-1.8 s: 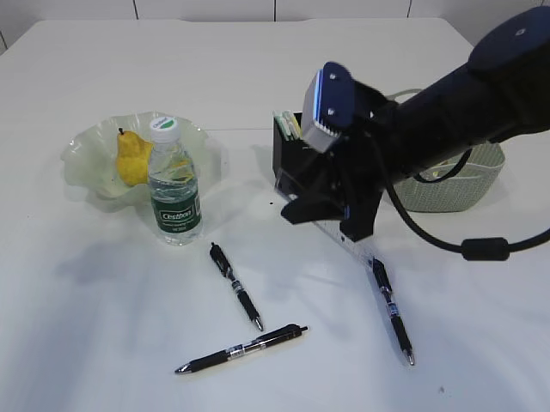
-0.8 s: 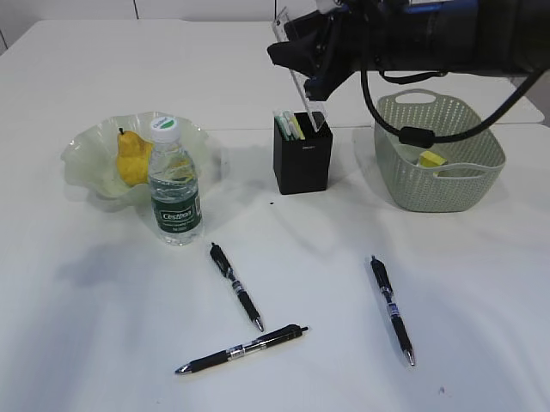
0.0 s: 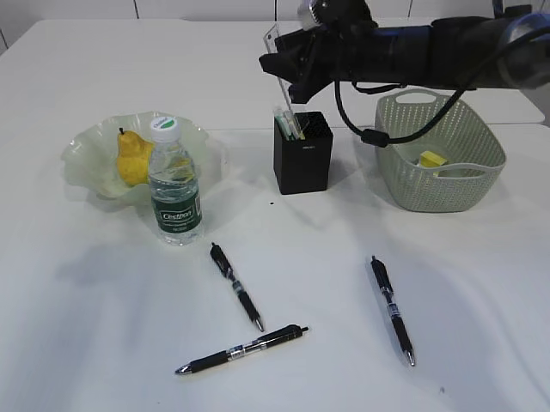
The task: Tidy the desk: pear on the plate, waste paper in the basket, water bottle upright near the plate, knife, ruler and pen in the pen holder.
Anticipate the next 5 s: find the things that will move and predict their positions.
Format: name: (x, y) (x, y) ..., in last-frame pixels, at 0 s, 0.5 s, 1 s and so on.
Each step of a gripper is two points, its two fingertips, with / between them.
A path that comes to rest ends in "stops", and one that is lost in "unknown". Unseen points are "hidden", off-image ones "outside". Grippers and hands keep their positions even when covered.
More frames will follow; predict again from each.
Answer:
clear plastic ruler: (287, 86) (289, 118) (302, 130) (307, 133) stops
robot's right gripper: (265, 65)/(276, 51) (267, 98)/(277, 84) (266, 100)/(280, 83) (266, 54)/(282, 43) (313, 95)/(333, 91) (369, 175)/(398, 171) (376, 247)/(407, 245) (364, 258)/(394, 255) (362, 268)/(392, 265) (362, 265)/(392, 261) (363, 263)/(392, 259)

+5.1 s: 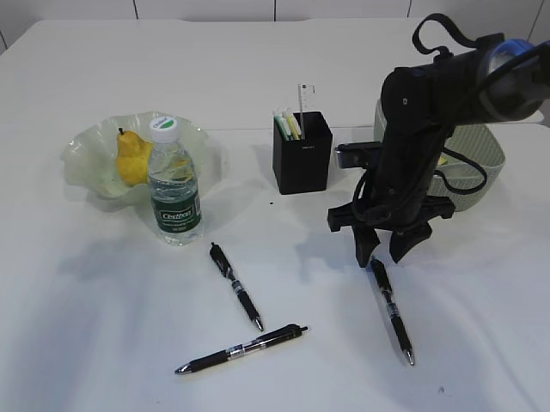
black gel pen: (392, 310) (392, 310) (392, 310) (395, 307) (391, 269) (352, 150) (317, 72) (302, 86) (295, 116) (290, 134) (290, 140)
robot's right gripper: (362, 263)/(392, 259) (363, 274)/(392, 270) (370, 277)/(386, 275) (373, 277)/(383, 275) (370, 240)/(380, 238) (338, 109)/(348, 108) (311, 28)/(321, 29) (298, 30)/(307, 31) (293, 70)/(301, 70) (280, 90)/(289, 90) (277, 97)/(296, 96)

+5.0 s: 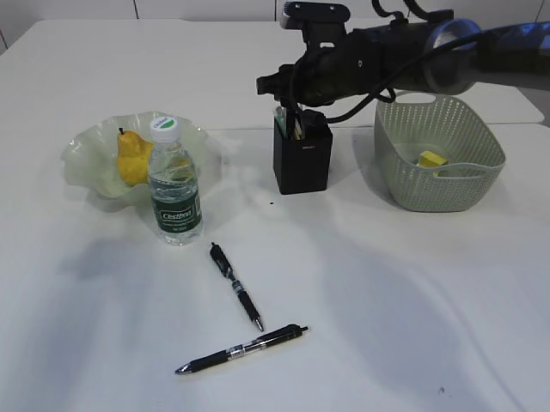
robot's right gripper: (278, 95)/(297, 95) (300, 45)/(323, 45) (267, 86)/(293, 83) (234, 208)/(259, 198) (234, 246)/(258, 234) (235, 265)/(258, 253) (230, 276)/(253, 265) (226, 280)/(249, 269) (229, 295)/(252, 284) (231, 291)/(248, 283) (231, 295)/(244, 289)

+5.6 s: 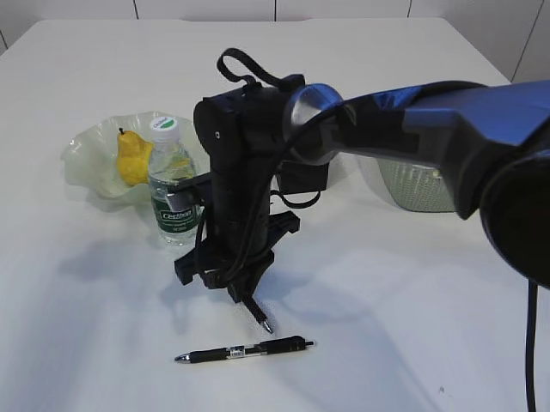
black gel pen: (241, 291) (332, 242) (359, 183) (317, 92) (307, 59) (309, 84) (306, 122) (302, 142) stops
robot's right gripper: (239, 295)/(246, 291) (320, 242)/(327, 239) (356, 189)/(362, 186) (315, 94)/(321, 92) (302, 64)/(308, 62) (307, 91)/(312, 89) (302, 112)/(312, 109) (300, 111)/(315, 107) (339, 91)/(357, 86) (424, 179)/(442, 169) (451, 234)/(469, 223)

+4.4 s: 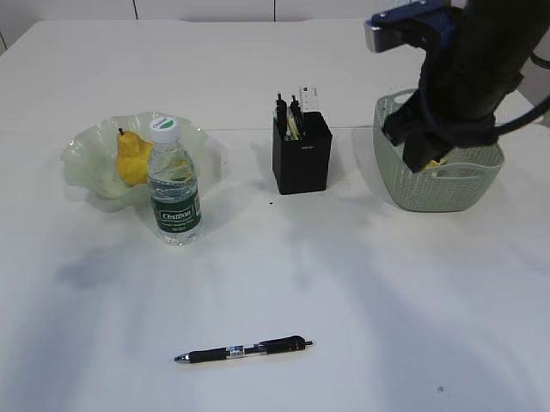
robot's left gripper: outside outside (66, 173)/(104, 189) (186, 204)/(208, 236) (236, 241)/(247, 275) (263, 293)/(270, 329) (277, 303)/(285, 339) (281, 311)/(290, 351) (285, 319)/(295, 359) (285, 321)/(296, 362) (285, 336)/(289, 353)
robot's right gripper: (413, 165)/(431, 156) (442, 221)/(460, 210) (480, 258)/(498, 246) (489, 243)/(508, 230) (490, 244)/(509, 232) (483, 258)/(503, 247) (486, 248)/(508, 237) (495, 245)/(517, 233) (494, 243)/(516, 231) stops

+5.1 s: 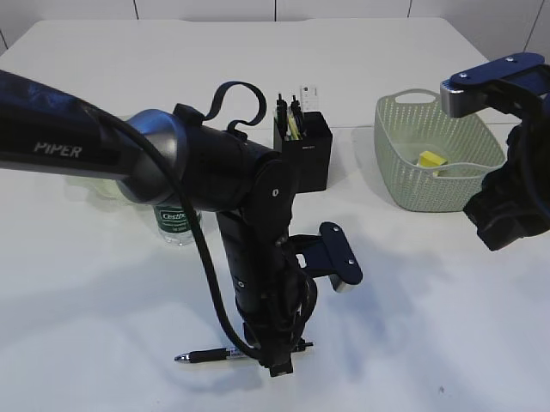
black gel pen: (244, 351) (248, 348) (254, 338) (297, 256) (323, 173) (340, 86) (328, 55) (319, 54) (313, 66) (314, 89) (315, 103)
robot's left gripper: (283, 340)/(286, 353) (283, 344)/(285, 352) (291, 331)/(293, 337) (329, 237)/(332, 243) (345, 148)/(349, 152) (350, 47)/(357, 49) (333, 21)/(340, 22) (320, 20)/(327, 20) (314, 32)/(320, 32) (315, 55)/(321, 56) (316, 73)/(323, 74)
robot's right gripper: (492, 241)/(514, 229) (492, 241)/(514, 229) (493, 240)/(515, 228) (497, 239)/(519, 226) (505, 235)/(528, 222) (519, 226)/(542, 213) (524, 224)/(547, 210) (527, 224)/(548, 210) (530, 225)/outside stops

